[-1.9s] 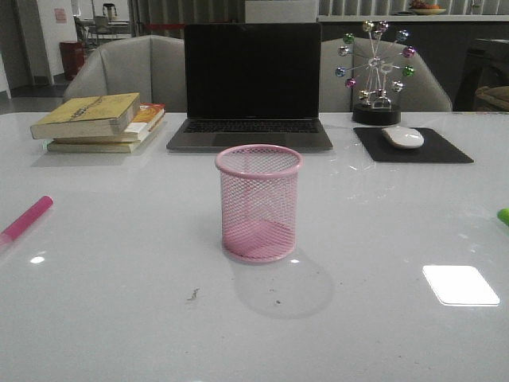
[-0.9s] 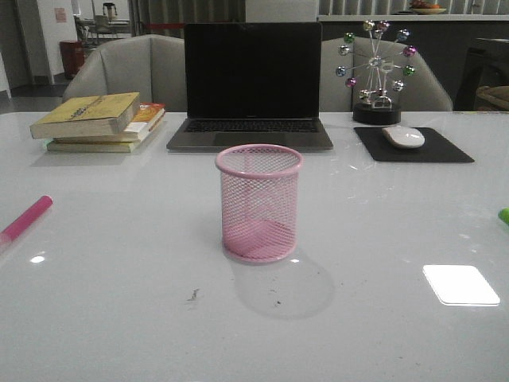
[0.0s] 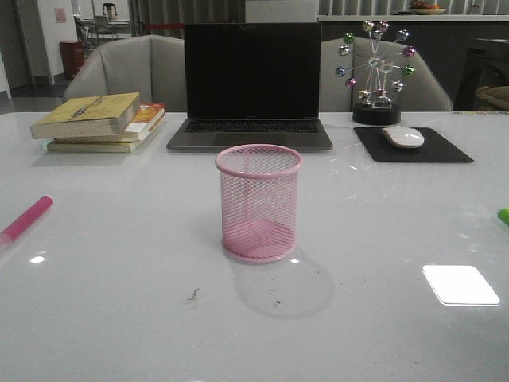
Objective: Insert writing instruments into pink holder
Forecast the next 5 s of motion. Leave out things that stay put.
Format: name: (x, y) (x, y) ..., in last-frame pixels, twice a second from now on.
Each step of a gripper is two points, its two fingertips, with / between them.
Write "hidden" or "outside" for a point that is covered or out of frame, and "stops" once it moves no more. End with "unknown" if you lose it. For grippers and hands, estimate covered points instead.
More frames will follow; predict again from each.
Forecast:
green marker: (506, 217) (506, 217) (506, 217) (506, 217) hidden hidden (255, 86) (254, 167) (256, 185) stops
robot's right gripper: outside outside outside outside outside (442, 122)/(467, 121) (246, 17)/(271, 19) (225, 119)/(256, 117) outside (507, 68)/outside outside

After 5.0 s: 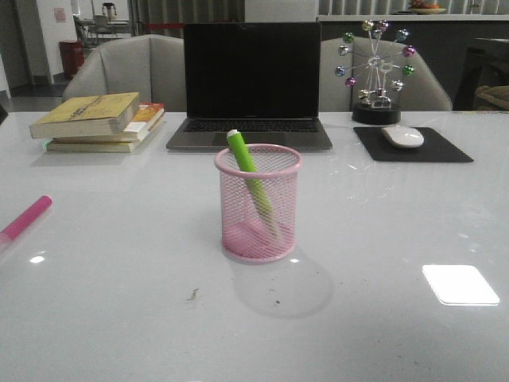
pink marker: (22, 223) (22, 223) (22, 223) (22, 223) (19, 218) (133, 140) (247, 61) (289, 120) (267, 186) stops
robot's left gripper: outside outside/(12, 197) outside/(47, 222) (8, 225)/(45, 227) (21, 219)/(38, 219) (86, 42)/(103, 39) outside (316, 107)/(336, 109) (282, 76)/(323, 76) outside outside

